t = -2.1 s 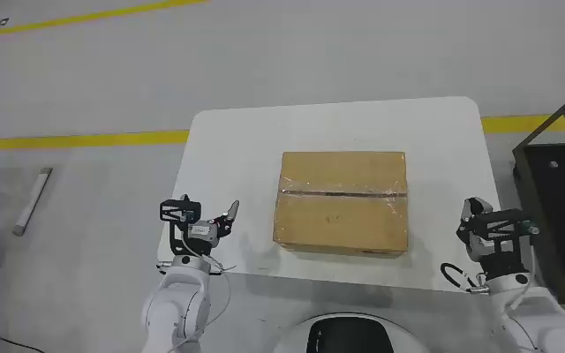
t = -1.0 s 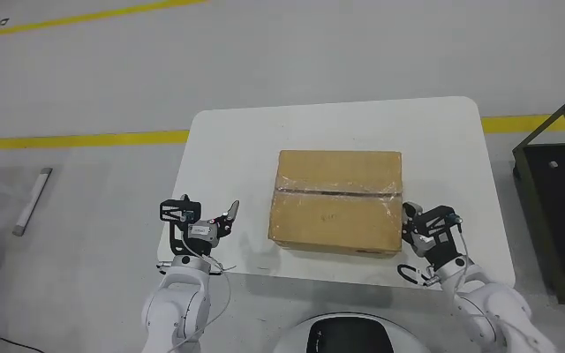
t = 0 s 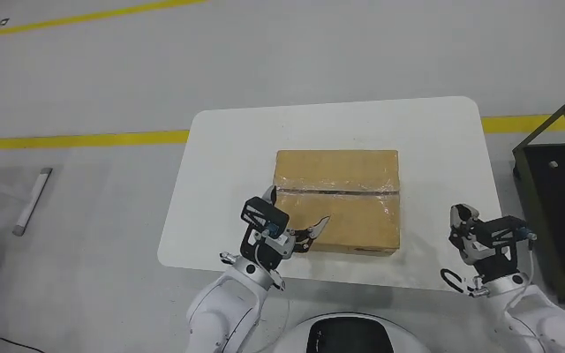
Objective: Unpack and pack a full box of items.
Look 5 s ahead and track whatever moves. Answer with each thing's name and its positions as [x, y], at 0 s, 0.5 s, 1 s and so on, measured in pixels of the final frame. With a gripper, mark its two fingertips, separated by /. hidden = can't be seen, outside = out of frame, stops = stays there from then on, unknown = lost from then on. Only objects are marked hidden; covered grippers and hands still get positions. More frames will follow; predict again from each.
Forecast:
robot's left gripper: [270, 187]/[331, 222] [271, 182]/[332, 217] [349, 175]/[398, 226] [351, 170]/[389, 218] [358, 172]/[379, 204] [368, 185]/[368, 185] [316, 142]/[317, 143] [355, 186]/[380, 225] [355, 170]/[385, 219] [361, 173]/[376, 202] [362, 176]/[372, 196]
robot's right gripper: [450, 206]/[451, 206] [458, 209]/[458, 209] [468, 207]/[469, 207] [472, 209]/[472, 209] [471, 209]/[471, 209] [468, 208]/[468, 208] [460, 187]/[461, 187] [481, 196]/[481, 196] [481, 200]/[481, 199] stops

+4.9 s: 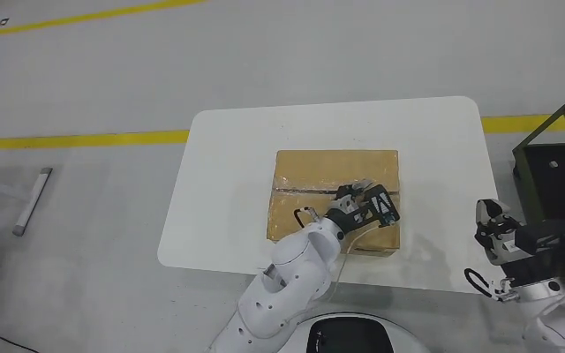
clear packing tape strip: [335, 188] [335, 188] [333, 182] [311, 165] [256, 141] [209, 143] [198, 150] [195, 161] [217, 173] [239, 185] [250, 190]
robot's left gripper: [362, 177]/[372, 196] [364, 177]/[375, 202] [368, 186]/[368, 186] [335, 146]/[335, 146] [244, 125]/[244, 125] [197, 132]/[198, 132] [151, 140]/[201, 150] [113, 149]/[186, 154] [95, 149]/[172, 151] [171, 142]/[239, 163] [320, 173]/[362, 220]
robot's right gripper: [477, 200]/[477, 200] [477, 200]/[478, 199] [479, 200]/[480, 200] [464, 179]/[465, 179] [388, 184]/[389, 183] [372, 195]/[372, 195] [372, 195]/[372, 195] [374, 195]/[374, 195] [375, 193]/[375, 193] [409, 179]/[409, 179] [469, 195]/[470, 195]

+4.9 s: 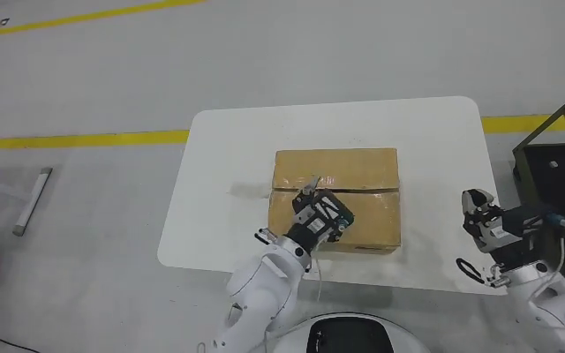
brown cardboard box: [335, 200] [335, 200] [335, 200] [337, 207] [338, 212] [339, 206] [340, 196] [340, 192] stops
robot's left gripper: [310, 173]/[355, 219] [319, 155]/[353, 200] [321, 152]/[345, 194] [339, 176]/[339, 177] [339, 163]/[349, 181] [347, 106]/[366, 157] [344, 96]/[356, 144] [346, 94]/[366, 143] [304, 116]/[345, 167] [249, 153]/[307, 191] [248, 164]/[304, 199]
robot's right gripper: [462, 191]/[462, 191] [475, 201]/[475, 201] [471, 198]/[472, 198] [466, 200]/[466, 200] [466, 201]/[466, 201] [468, 205]/[469, 205] [470, 208]/[471, 207] [472, 203]/[472, 203] [443, 217]/[443, 216] [431, 223]/[431, 223] [403, 220]/[412, 202]

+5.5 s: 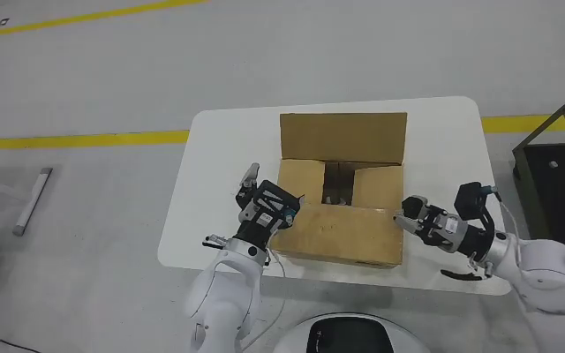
brown cardboard box: [340, 192] [341, 193] [340, 182] [340, 180] [350, 199] stops
robot's left gripper: [248, 164]/[304, 199] [248, 164]/[304, 199] [248, 155]/[308, 190] [280, 150]/[330, 192] [300, 161]/[340, 210] [284, 149]/[334, 195] [273, 150]/[327, 194] stops
robot's right gripper: [392, 222]/[403, 203] [389, 216]/[389, 216] [402, 207]/[402, 207] [404, 214]/[404, 213] [402, 223]/[406, 213] [415, 222]/[423, 205] [405, 232]/[418, 207] [399, 236]/[411, 212] [404, 241]/[419, 212] [408, 249]/[427, 209] [409, 246]/[423, 204]

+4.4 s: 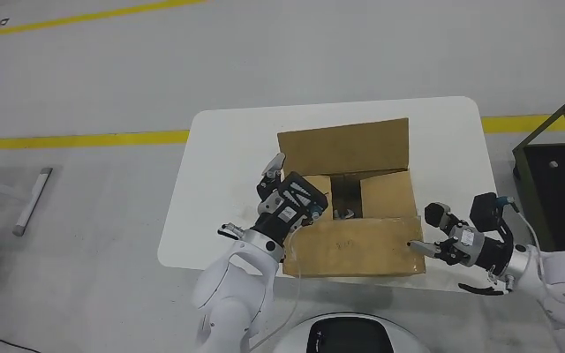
brown cardboard box: [351, 200] [351, 200] [351, 200] [350, 202] [346, 197] [341, 191] stops
robot's left gripper: [273, 153]/[327, 197] [273, 153]/[327, 197] [273, 153]/[327, 197] [273, 153]/[327, 197] [273, 153]/[327, 197] [273, 154]/[328, 198] [281, 150]/[330, 195] [278, 147]/[329, 192] [277, 150]/[328, 195] [299, 161]/[343, 213] [312, 166]/[350, 224]
robot's right gripper: [408, 249]/[427, 209] [412, 244]/[426, 202] [405, 250]/[415, 211] [400, 245]/[405, 222] [400, 223]/[400, 223] [394, 198]/[394, 197] [398, 216]/[398, 216] [396, 218]/[396, 218] [399, 220]/[399, 220] [397, 233]/[397, 232] [398, 234]/[398, 233]

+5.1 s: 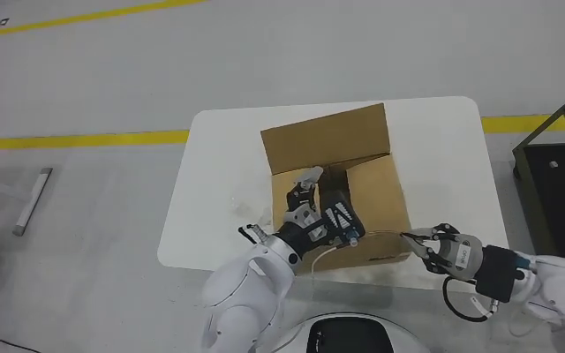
brown cardboard box: [337, 190] [337, 190] [339, 193] [341, 195] [341, 203] [341, 214] [342, 218] [342, 218] [339, 219] [332, 222] [325, 225]
robot's left gripper: [310, 164]/[349, 221] [320, 170]/[350, 229] [327, 175]/[353, 236] [330, 183]/[355, 245] [332, 200]/[357, 264] [317, 195]/[345, 254] [303, 191]/[336, 247] [308, 190]/[344, 242] [309, 191]/[345, 243] [309, 191]/[344, 242] [295, 187]/[320, 231]
robot's right gripper: [398, 234]/[398, 234] [399, 237]/[399, 236] [400, 261]/[415, 215] [446, 235]/[477, 175] [407, 234]/[409, 229] [396, 269]/[396, 269] [393, 274]/[393, 274] [442, 216]/[442, 215] [396, 239]/[396, 239] [398, 237]/[398, 237] [414, 233]/[414, 233]

